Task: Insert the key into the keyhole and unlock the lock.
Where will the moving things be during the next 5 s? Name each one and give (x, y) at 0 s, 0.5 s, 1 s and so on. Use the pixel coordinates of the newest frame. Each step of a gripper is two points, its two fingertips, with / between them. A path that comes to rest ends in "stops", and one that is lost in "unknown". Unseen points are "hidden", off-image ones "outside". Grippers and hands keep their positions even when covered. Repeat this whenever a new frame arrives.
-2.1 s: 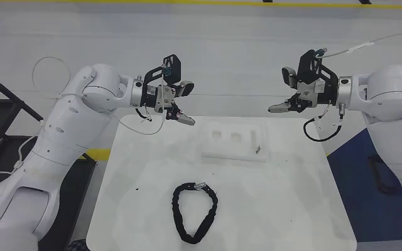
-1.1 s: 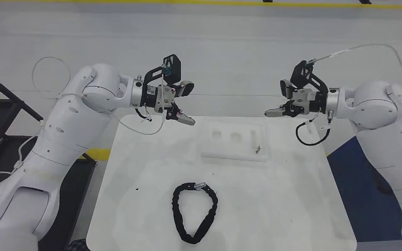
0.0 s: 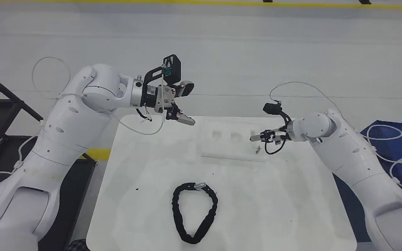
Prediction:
small silver key: (258, 149) (258, 149) (258, 149) (258, 149) hidden hidden (252, 138) (253, 138) (264, 130) (273, 122) (278, 120)
robot's right gripper: (249, 139)/(272, 138) (246, 141)/(269, 142) (243, 148)/(269, 148) (242, 149)/(268, 148) (250, 149)/(260, 149) (255, 150)/(258, 150) (258, 147)/(258, 147) (254, 138)/(255, 138) (263, 130)/(263, 130) (281, 118)/(282, 118) (281, 118)/(282, 118)

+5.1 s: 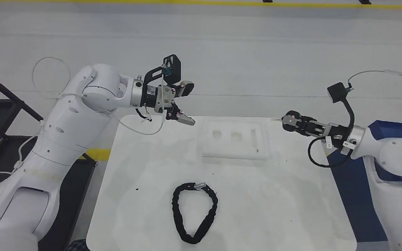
small silver key: (280, 119) (280, 119) (280, 119) (280, 119) (280, 119) (280, 119) (280, 119) (280, 119) (280, 119) (280, 119) (272, 130)
black chain lock: (195, 211) (195, 211) (195, 211) (195, 211) (195, 211) (195, 211) (195, 211) (195, 211) (195, 210) (197, 208) (205, 196)
robot's left gripper: (193, 87)/(195, 125) (191, 115)/(193, 151) (197, 136)/(197, 170) (197, 149)/(193, 182) (197, 150)/(194, 184) (195, 165)/(190, 201) (196, 167)/(192, 203) (198, 170)/(196, 202) (202, 182)/(201, 191) (206, 180)/(206, 181) (217, 179)/(216, 180)
robot's right gripper: (281, 118)/(282, 118) (281, 118)/(282, 118) (281, 118)/(282, 118) (281, 118)/(282, 118) (281, 118)/(282, 118) (281, 118)/(282, 118) (281, 118)/(282, 118) (281, 118)/(282, 118) (281, 118)/(282, 118) (281, 118)/(282, 118) (274, 128)/(274, 128)

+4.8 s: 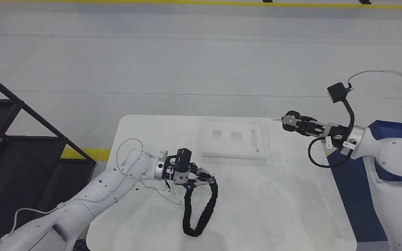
small silver key: (280, 119) (261, 146) (254, 159) (252, 161) (250, 162) (250, 158) (247, 158) (247, 156) (246, 156) stops
black chain lock: (200, 205) (211, 182) (213, 177) (215, 181) (221, 181) (230, 176) (231, 168) (231, 172) stops
robot's left gripper: (211, 179)/(211, 180) (221, 173)/(220, 174) (222, 169)/(222, 170) (222, 169)/(222, 170) (235, 164)/(235, 166) (239, 161)/(239, 163) (239, 157)/(239, 158) stops
robot's right gripper: (281, 118)/(282, 118) (260, 146)/(260, 146) (255, 156)/(256, 156) (255, 156)/(256, 156) (250, 162)/(251, 162) (251, 156)/(251, 156) (247, 156)/(247, 156) (247, 154)/(247, 153) (247, 152)/(248, 152) (245, 152)/(245, 152) (242, 155)/(243, 154)

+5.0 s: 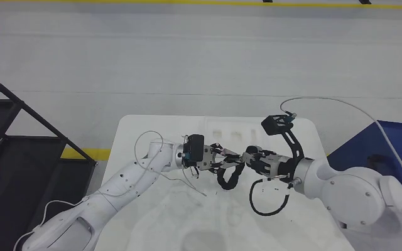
small silver key: (244, 157) (243, 154) (242, 151) (242, 152) (241, 156) (240, 158) (241, 159) (241, 161) (241, 163) (241, 166) (241, 167)
black chain lock: (230, 172) (226, 170) (222, 169) (220, 170) (219, 174) (220, 174) (220, 175) (220, 176) (221, 177) (221, 179) (223, 181)
robot's left gripper: (241, 158)/(241, 160) (239, 162)/(239, 164) (235, 157)/(235, 158) (231, 154)/(231, 156) (233, 159)/(233, 161) (233, 159)/(233, 160) (233, 162)/(233, 163) (234, 163)/(234, 164) (234, 163)/(234, 164) (234, 163)/(234, 165) (235, 166)/(235, 167)
robot's right gripper: (242, 155)/(243, 154) (230, 159)/(253, 146) (235, 192)/(257, 153) (235, 192)/(256, 153) (233, 197)/(249, 150) (231, 197)/(245, 149) (237, 193)/(247, 144) (239, 168)/(244, 149) (239, 165)/(242, 154) (237, 171)/(240, 162) (236, 168)/(240, 160)

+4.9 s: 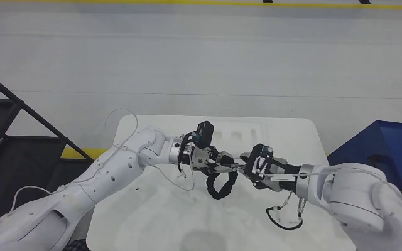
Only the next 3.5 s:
small silver key: (242, 167) (239, 166) (237, 165) (232, 169) (228, 178) (227, 186) stops
black chain lock: (222, 180) (224, 185) (226, 190) (225, 194) (221, 195) stops
robot's left gripper: (235, 165)/(235, 166) (235, 166)/(235, 167) (232, 165)/(232, 166) (221, 171)/(221, 172) (218, 167)/(219, 184) (222, 129)/(222, 162) (215, 83)/(217, 122) (213, 76)/(215, 115)
robot's right gripper: (236, 169)/(240, 161) (239, 162)/(240, 160) (243, 178)/(262, 143) (247, 187)/(265, 143) (246, 187)/(263, 145) (255, 170)/(266, 130) (270, 132)/(279, 93) (269, 118)/(278, 80)

